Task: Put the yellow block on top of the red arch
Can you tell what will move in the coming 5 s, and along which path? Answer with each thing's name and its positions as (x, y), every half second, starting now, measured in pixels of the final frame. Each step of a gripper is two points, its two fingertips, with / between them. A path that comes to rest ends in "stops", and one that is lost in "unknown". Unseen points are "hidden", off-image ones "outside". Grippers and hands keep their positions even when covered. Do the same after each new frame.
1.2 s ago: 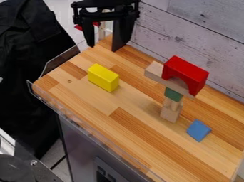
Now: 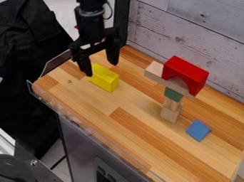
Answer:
yellow rectangular block: (103, 78) (103, 78) (104, 78) (108, 65) (126, 38) (158, 19) (177, 27) (193, 40) (200, 50) (200, 56) (199, 61)
black robot gripper: (89, 76)/(114, 65) (88, 81)/(110, 68) (91, 83)/(108, 71) (96, 69)/(111, 58) (112, 43)/(130, 32) (142, 23)/(164, 12) (160, 32)/(182, 20) (175, 45)/(196, 32) (183, 55)/(203, 42) (183, 61)/(204, 48) (182, 66)/(203, 52)

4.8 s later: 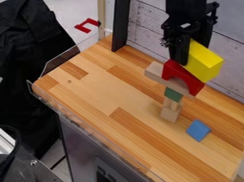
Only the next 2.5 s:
yellow rectangular block: (200, 60) (198, 62) (198, 63) (197, 65) stops
black robot gripper: (183, 65)/(204, 51) (182, 67)/(202, 53) (181, 65)/(204, 51) (180, 55)/(207, 42) (182, 26)/(213, 15) (184, 10)/(222, 8)

